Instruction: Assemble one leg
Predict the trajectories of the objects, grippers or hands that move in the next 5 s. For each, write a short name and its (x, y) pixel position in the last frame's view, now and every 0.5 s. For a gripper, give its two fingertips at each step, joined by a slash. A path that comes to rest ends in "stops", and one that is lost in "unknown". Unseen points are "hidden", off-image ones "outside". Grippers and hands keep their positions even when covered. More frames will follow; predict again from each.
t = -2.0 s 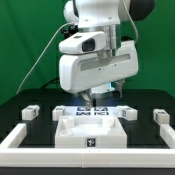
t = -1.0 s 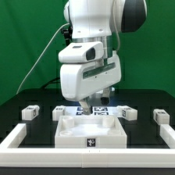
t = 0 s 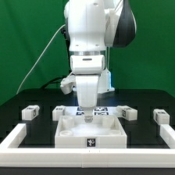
white square tabletop: (90, 131) (90, 131) (90, 131) (90, 131) (88, 131) (87, 131) (110, 134) (121, 136) (132, 139) (135, 140) (135, 140)
gripper: (88, 121)/(88, 113) (88, 121)/(88, 113) (83, 127)/(84, 118) (82, 127)/(83, 120) (83, 124)/(83, 123) (83, 124)/(83, 123) (102, 126)/(102, 125) (121, 130)/(121, 129) (123, 132)/(123, 129) (124, 135)/(122, 126) (124, 132)/(123, 123)

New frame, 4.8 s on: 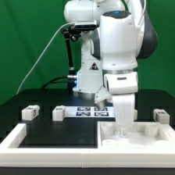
white table leg with tags: (161, 116) (161, 116) (161, 116) (161, 116) (161, 116) (161, 116) (161, 116) (161, 116) (161, 116) (161, 116) (160, 112)
gripper: (124, 135)/(121, 125) (128, 118)/(129, 110) (130, 114)/(134, 107) (138, 113)/(157, 108) (148, 110)/(171, 107) (150, 109)/(172, 106) (151, 112)/(173, 110) (151, 116)/(173, 115) (149, 117)/(171, 116) (156, 117)/(165, 116) (155, 116)/(165, 115)

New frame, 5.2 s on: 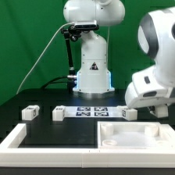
white table leg with tags: (160, 109) (161, 101) (162, 97) (162, 95) (157, 101) (157, 106) (166, 115) (168, 119) (167, 126) (166, 128) (166, 128)
gripper: (154, 110)/(163, 108) (155, 103)/(164, 101) (154, 102)/(165, 100) (156, 94)/(167, 92) (148, 100)/(160, 99) (148, 104)/(159, 103) (159, 111)/(171, 109) (163, 116)/outside (160, 122)/(172, 120) (158, 125)/(171, 123) (153, 127)/(173, 124)

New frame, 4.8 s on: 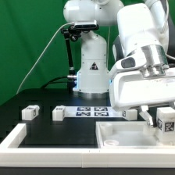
gripper: (157, 126)/(171, 124) (150, 128)/outside (151, 116)/outside (155, 122)/outside (149, 121)/outside (158, 119)/(171, 116) (156, 119)/(170, 116) (161, 118)/outside (160, 118)/outside (154, 124)/outside (158, 128)/outside

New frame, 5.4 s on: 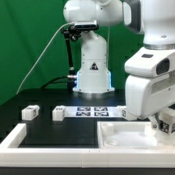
gripper: (160, 128)/outside (164, 125)/(173, 120) (160, 124)/(173, 122) (160, 124)/(173, 125) (161, 122)/(172, 126) (154, 121)/outside (152, 124)/outside (153, 126)/outside (158, 125)/(173, 121) (159, 125)/(172, 122) (158, 123)/(173, 124)

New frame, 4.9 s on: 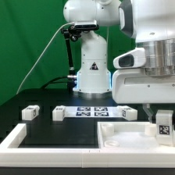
gripper: (158, 123)/(173, 123) (162, 121)/(172, 125) (157, 120)/(173, 126) (152, 121)/outside (153, 123)/outside (153, 124)/outside (159, 124)/(173, 123) (159, 123)/(173, 125) (160, 122)/(170, 126) (152, 121)/outside (151, 123)/outside

